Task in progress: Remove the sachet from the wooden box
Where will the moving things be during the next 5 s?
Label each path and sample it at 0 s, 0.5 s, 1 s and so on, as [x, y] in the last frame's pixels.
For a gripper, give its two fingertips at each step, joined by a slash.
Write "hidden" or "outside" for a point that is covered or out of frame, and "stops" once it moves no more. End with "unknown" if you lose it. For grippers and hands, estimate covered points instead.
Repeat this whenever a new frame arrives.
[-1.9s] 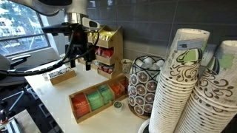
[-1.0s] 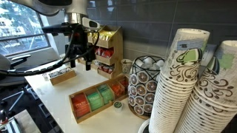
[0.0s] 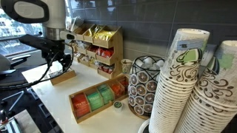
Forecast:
gripper: [65, 72]/[51, 67] [61, 73]/[47, 68] [57, 70]/[42, 66] [51, 68]/[36, 66] [51, 67]/[36, 66] [45, 68]/[29, 68] [48, 69]/[33, 69] [48, 69]/[33, 69] [53, 67]/[39, 68] [59, 69]/[47, 70] [59, 70]/[54, 71]

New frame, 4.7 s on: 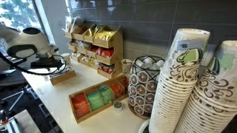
gripper: [59, 70]/[50, 71] [60, 70]/[55, 71] [59, 71]/[59, 71] [60, 69]/[60, 69] [58, 68]/[58, 68] [59, 69]/[55, 70] [60, 70]/[53, 71] [59, 72]/[56, 72] [59, 72]/[58, 72] [59, 71]/[59, 71] [60, 71]/[56, 71]

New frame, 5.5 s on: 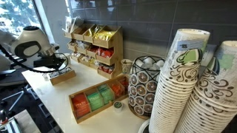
gripper: [58, 71]/[58, 71] [58, 70]/[57, 70] [58, 70]/[58, 70] [60, 69]/[56, 69] [58, 69]/[58, 69] [59, 68]/[59, 68] [60, 65]/[60, 65] [60, 66]/[56, 67] [62, 67]/[50, 69] [60, 70]/[52, 72] [57, 72]/[56, 72]

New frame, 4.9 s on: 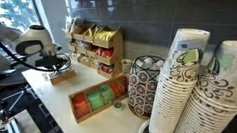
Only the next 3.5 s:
small dark sachet: [59, 73] [58, 72] [58, 69] [61, 68] [63, 67] [66, 69] [73, 72] [80, 76]
gripper: [58, 71]/[55, 72] [57, 71]/[57, 71] [58, 68]/[58, 68] [61, 67]/[61, 67] [63, 67]/[63, 67] [67, 67]/[67, 67] [76, 74]/[74, 74] [80, 76]/[72, 75]

